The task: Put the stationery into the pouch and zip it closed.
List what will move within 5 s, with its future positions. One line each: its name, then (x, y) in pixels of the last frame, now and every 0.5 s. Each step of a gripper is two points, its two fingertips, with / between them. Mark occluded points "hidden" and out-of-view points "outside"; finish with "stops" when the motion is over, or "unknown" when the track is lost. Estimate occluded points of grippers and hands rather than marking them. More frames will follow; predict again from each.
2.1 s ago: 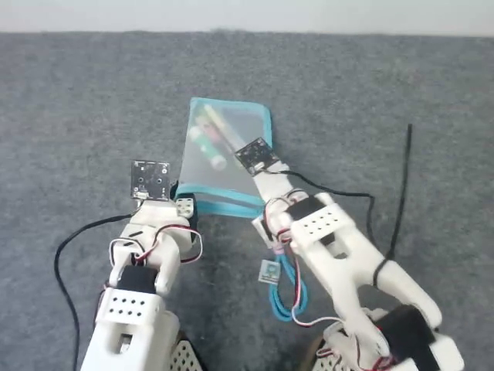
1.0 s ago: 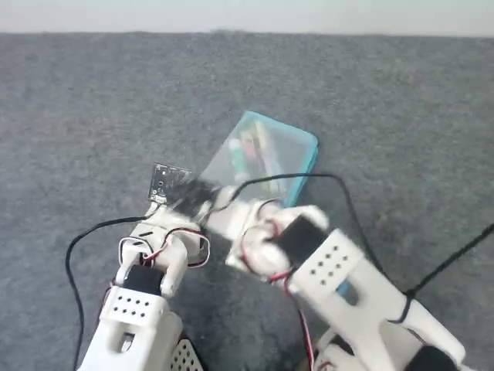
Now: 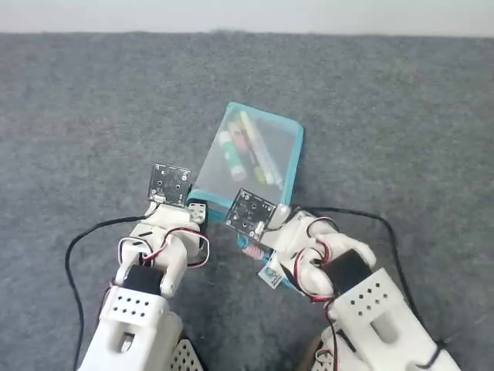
translucent mesh pouch with blue trim: (249, 165) (248, 164) (248, 163) (246, 161) (240, 156) (245, 146) (249, 134) (241, 151) (239, 155) (249, 154) (268, 152)
green and white glue stick: (232, 155) (231, 155) (230, 155) (230, 154) (223, 150) (229, 142) (239, 124) (230, 139) (228, 143) (236, 142) (252, 143)
white pen: (260, 148) (259, 147) (259, 147) (257, 146) (249, 142) (250, 134) (258, 119) (250, 135) (250, 140) (259, 138) (275, 135)
left gripper: (191, 186)/(197, 192) (191, 186)/(197, 192) (192, 187)/(197, 193) (193, 188)/(198, 193) (191, 187)/(197, 192) (173, 183)/(194, 183) (189, 185)/(214, 189) (224, 201)/(252, 216) (226, 201)/(242, 210) (218, 196)/(224, 200) (201, 191)/(208, 194)
right gripper: (270, 226)/(296, 206) (263, 225)/(284, 203) (262, 225)/(278, 205) (265, 213)/(277, 196) (269, 195)/(276, 189) (276, 181)/(283, 176) (281, 168)/(288, 163) (267, 187)/(274, 182) (264, 192)/(271, 187) (273, 193)/(280, 187) (293, 189)/(300, 185)

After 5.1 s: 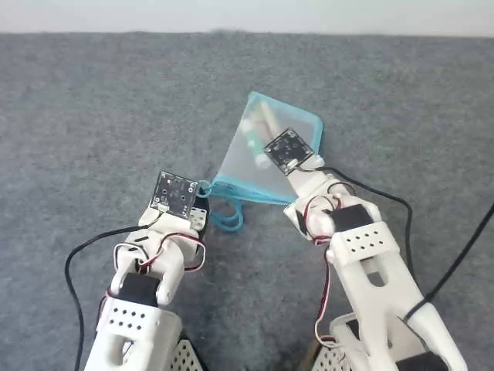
translucent mesh pouch with blue trim: (271, 152) (283, 153) (296, 160) (309, 168) stops
green and white glue stick: (255, 143) (266, 145) (279, 151) (293, 157) (291, 160) stops
white pen: (279, 135) (287, 135) (300, 139) (313, 142) stops
left gripper: (198, 189)/(205, 192) (203, 190)/(210, 193) (215, 194)/(227, 203) (228, 199)/(245, 213) (191, 189)/(221, 195) (169, 181)/(206, 182) (169, 174)/(205, 176) (169, 173)/(205, 175) (169, 173)/(205, 175) (174, 223)/(207, 230) (174, 228)/(207, 236)
right gripper: (297, 189)/(304, 184) (315, 188)/(322, 183) (323, 200)/(330, 196) (330, 213)/(337, 209) (328, 210)/(346, 208) (331, 209)/(355, 207) (339, 211)/(364, 207) (339, 219)/(367, 215) (338, 230)/(366, 224) (339, 254)/(366, 247) (339, 254)/(366, 247)

